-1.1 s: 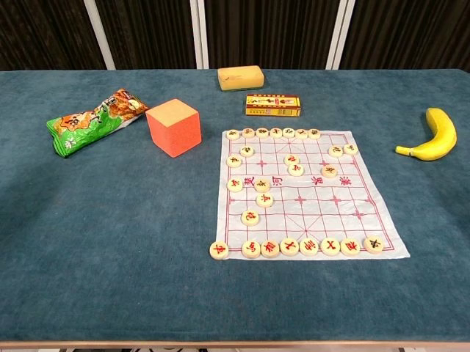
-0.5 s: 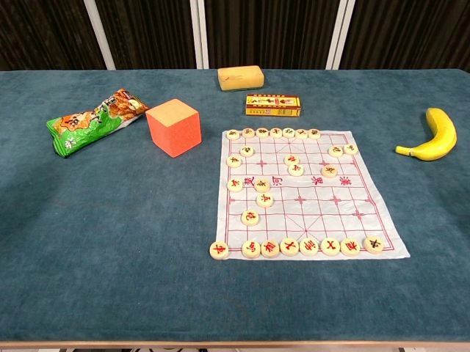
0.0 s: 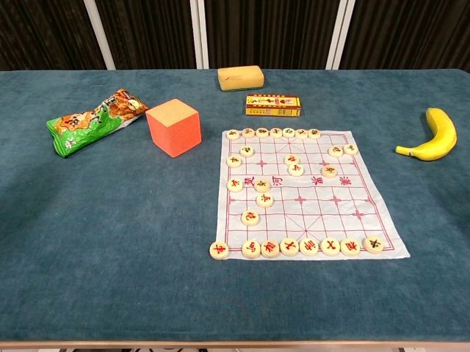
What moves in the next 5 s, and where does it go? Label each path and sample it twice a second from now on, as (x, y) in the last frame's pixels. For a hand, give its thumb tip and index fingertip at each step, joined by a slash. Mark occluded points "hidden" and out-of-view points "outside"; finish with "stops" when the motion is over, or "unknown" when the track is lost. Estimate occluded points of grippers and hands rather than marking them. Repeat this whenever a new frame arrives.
robot hand: outside outside (454, 240)/(418, 192) (359, 253)/(342, 219) (322, 251)/(313, 221) (313, 252)/(306, 223) (311, 257)/(308, 231) (309, 259)/(307, 235) (306, 262)/(306, 240) (303, 260)/(306, 239) (306, 252)/(307, 230)

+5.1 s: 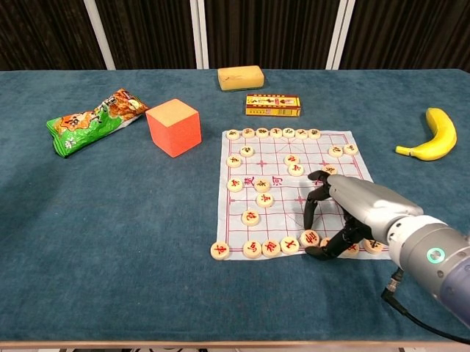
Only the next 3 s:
round chess piece with red character: (310, 239) (311, 230) (309, 229) stops
robot hand: (306, 250)/(307, 228) (306, 241)/(308, 220) (305, 239)/(307, 219) (305, 235)/(307, 215) (305, 235)/(305, 211) (307, 220)/(302, 175) (311, 198)/(303, 126)

